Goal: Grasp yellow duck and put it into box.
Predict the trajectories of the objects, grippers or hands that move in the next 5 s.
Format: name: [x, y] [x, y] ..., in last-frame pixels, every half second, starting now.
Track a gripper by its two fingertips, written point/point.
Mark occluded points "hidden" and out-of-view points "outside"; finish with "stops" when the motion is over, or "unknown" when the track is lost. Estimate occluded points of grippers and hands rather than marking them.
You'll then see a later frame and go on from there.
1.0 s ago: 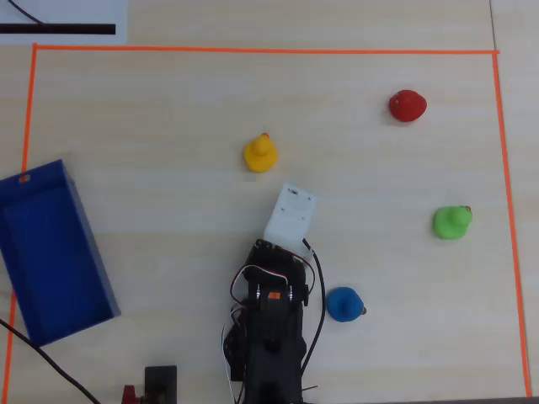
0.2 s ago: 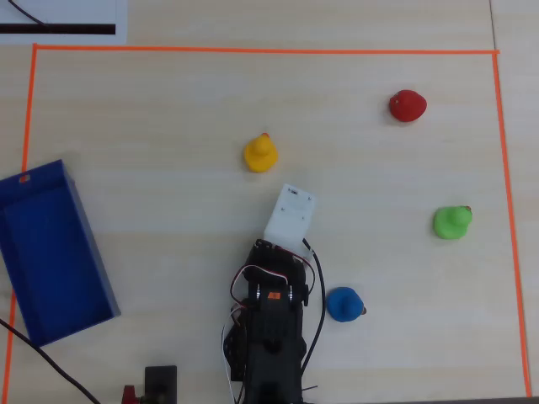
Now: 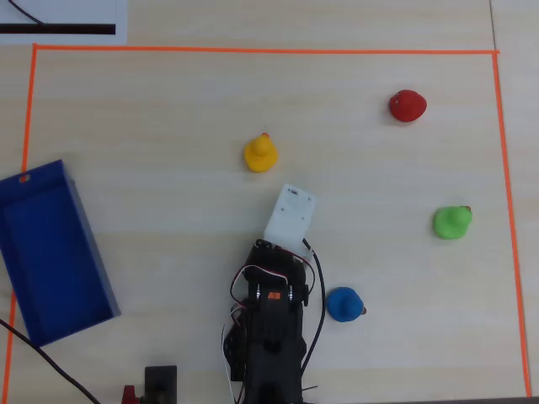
gripper: [273, 248]/[273, 248] [273, 248]/[273, 248] [273, 248]/[273, 248] [273, 248]/[273, 248] [273, 248]/[263, 244] [272, 184]/[232, 159] [276, 149]/[236, 125] [283, 151]/[244, 128] [279, 152]/[245, 131] [287, 142]/[281, 137] [225, 215]/[218, 212]

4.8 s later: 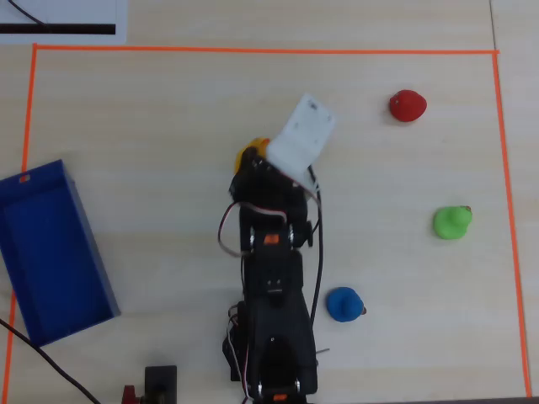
yellow rubber duck: [253, 158] hidden hidden hidden hidden [67, 281] [74, 280] [78, 279] [78, 278] [74, 277] [65, 274]
gripper: [269, 154]/[262, 149] [190, 248]/[182, 245] [145, 239]/[138, 236] [106, 255]/[97, 254] [74, 272]/[65, 273] [69, 273]/[60, 274] [66, 276]/[14, 282] [124, 166]/[116, 164] [255, 164]/[255, 164] [262, 234]/[262, 234] [267, 248]/[267, 248]

